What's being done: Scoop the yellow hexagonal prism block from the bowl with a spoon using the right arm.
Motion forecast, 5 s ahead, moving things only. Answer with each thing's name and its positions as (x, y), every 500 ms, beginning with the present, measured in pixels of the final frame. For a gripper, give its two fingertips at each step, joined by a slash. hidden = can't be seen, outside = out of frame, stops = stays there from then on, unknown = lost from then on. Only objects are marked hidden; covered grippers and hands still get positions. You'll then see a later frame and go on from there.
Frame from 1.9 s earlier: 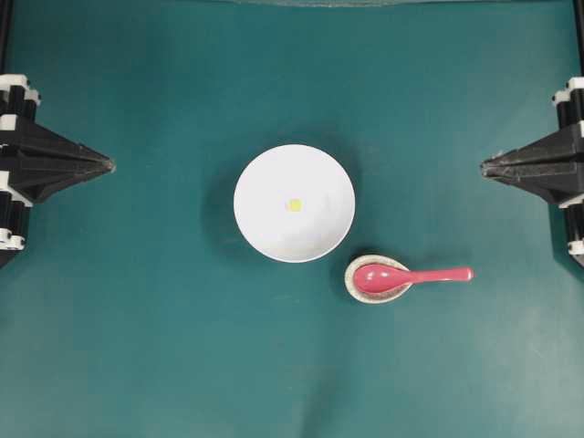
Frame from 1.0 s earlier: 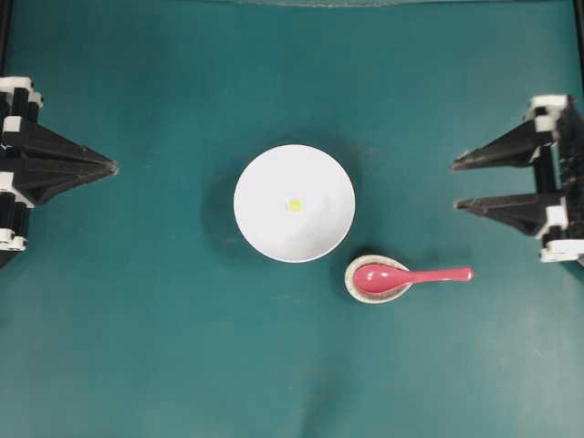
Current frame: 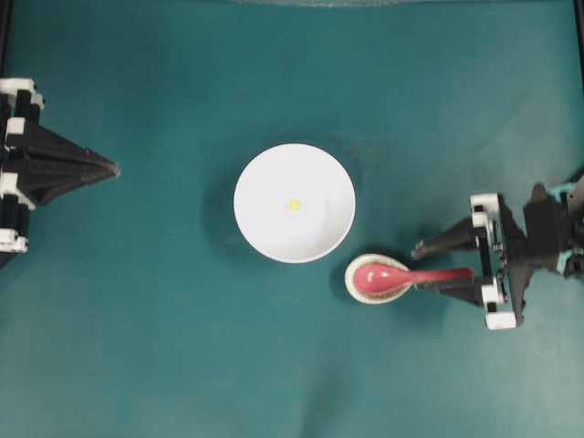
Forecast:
pink soup spoon: (409, 277) (409, 277) (409, 277) (408, 276) (407, 275) (392, 247) (374, 213) (364, 194) (344, 200) (341, 195) (338, 193)
robot's right gripper: (426, 293)/(420, 240) (426, 298)/(422, 248) (427, 299)/(423, 248) (426, 289)/(424, 259) (429, 289)/(425, 256) (415, 266)/(412, 232) (392, 223)/(394, 191) (376, 202)/(382, 173) (353, 209)/(359, 180) (345, 208)/(352, 178) (346, 203)/(353, 174)

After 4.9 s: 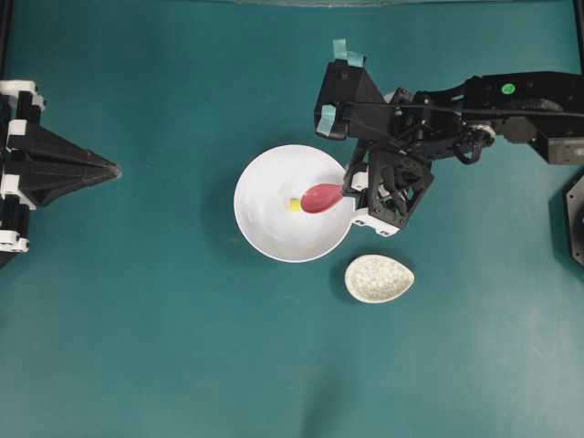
pink soup spoon: (339, 193) (338, 196) (335, 200) (326, 205) (317, 208) (306, 206) (300, 200) (298, 190) (323, 190) (345, 190) (341, 194)
yellow hexagonal block: (295, 205) (295, 205) (294, 205) (290, 204) (283, 201) (281, 192) hidden hidden hidden (287, 196) (287, 196)
robot's right gripper: (346, 203)/(353, 174) (348, 209)/(355, 181) (344, 211)/(351, 183) (334, 214)/(341, 186) (324, 214)/(331, 186) (315, 214)/(322, 187) (306, 210)/(313, 183) (307, 198)/(314, 169) (332, 197)/(339, 167) (359, 202)/(370, 175) (353, 207)/(365, 181)

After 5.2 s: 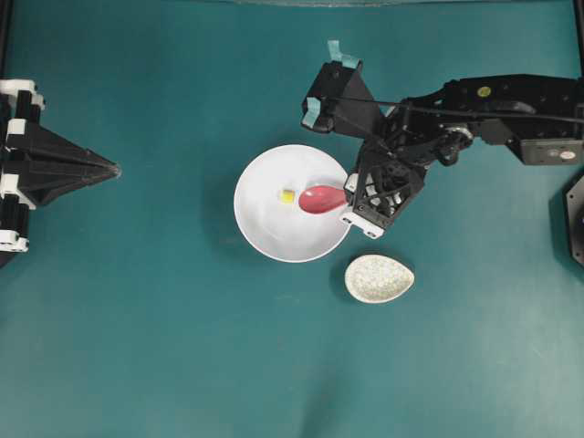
pink soup spoon: (337, 196) (330, 200) (315, 193) (299, 189) (292, 176) (310, 173) (335, 199) (365, 239) (400, 264) (406, 268) (407, 270)
yellow hexagonal block: (287, 196) (287, 196) (275, 196) (273, 210) (289, 213) stops
robot's right gripper: (348, 208)/(360, 182) (341, 211)/(353, 185) (324, 203)/(336, 178) (306, 196)/(318, 170) (302, 182)/(314, 155) (320, 180)/(333, 152) (345, 192)/(357, 164) (370, 243)/(379, 213) (417, 276)/(426, 248) (418, 273)/(426, 247) (418, 280)/(425, 253)

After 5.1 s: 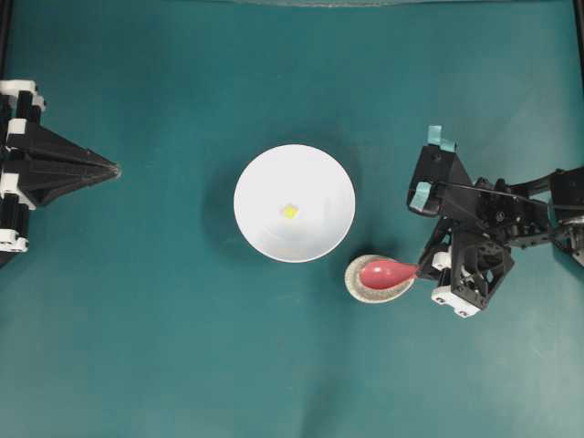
robot's right gripper: (417, 281)/(425, 253) (416, 279)/(424, 231) (400, 274)/(396, 220) (418, 288)/(404, 234) (426, 280)/(414, 231) (424, 295)/(414, 246) (431, 298)/(425, 250) (432, 296)/(427, 248) (433, 296)/(428, 249) (431, 290)/(427, 256) (427, 288)/(423, 256)

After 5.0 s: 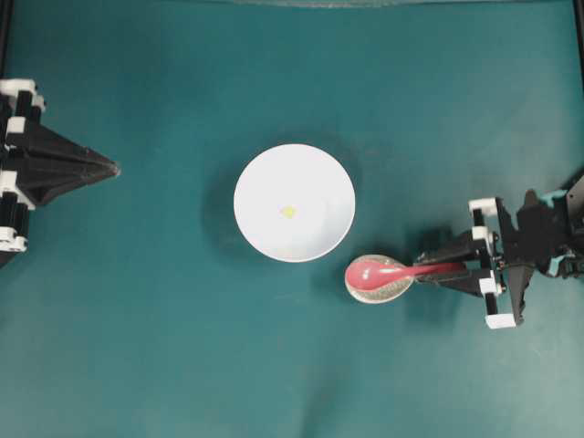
pink soup spoon: (402, 272) (391, 246) (373, 211) (364, 188) (348, 191) (341, 197) (334, 203) (322, 205) (310, 201) (301, 198) (306, 195)
yellow hexagonal block: (289, 213) (289, 213) (289, 213) (289, 213) (289, 213) (289, 213) (285, 211) (276, 208) (265, 198) (274, 199) (302, 215)
robot's right gripper: (427, 287)/(423, 256) (414, 260)/(413, 228) (392, 223)/(394, 192) (376, 199)/(380, 169) (357, 200)/(361, 171) (355, 205)/(360, 177) (345, 213)/(349, 184) (332, 213)/(337, 184) (319, 212)/(323, 183) (309, 206)/(314, 177) (314, 203)/(319, 173)

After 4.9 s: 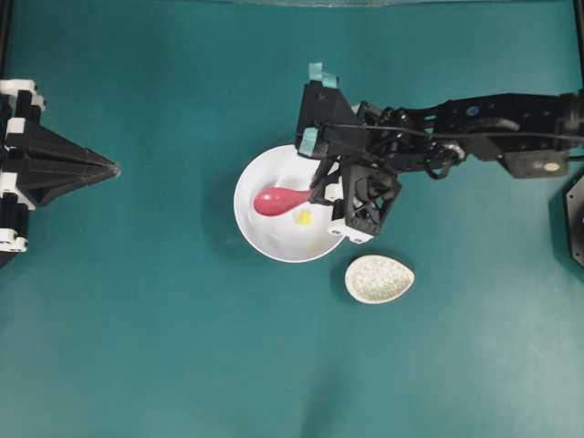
pink soup spoon: (300, 196) (320, 197) (334, 202) (338, 201) (331, 202) (310, 200) (290, 198) (281, 196) (290, 199) (303, 195) (312, 189)
yellow hexagonal block: (305, 217) (298, 214) (298, 214) (298, 214) (295, 213) (274, 207) (252, 200) (242, 198) (250, 200) (266, 195) (275, 186)
robot's right gripper: (310, 205)/(315, 176) (339, 206)/(347, 177) (350, 216)/(359, 188) (357, 210)/(367, 181) (348, 212)/(358, 184) (326, 209)/(336, 182) (297, 203)/(306, 176) (287, 204)/(296, 176) (296, 208)/(305, 180) (312, 207)/(320, 179) (331, 198)/(337, 168)

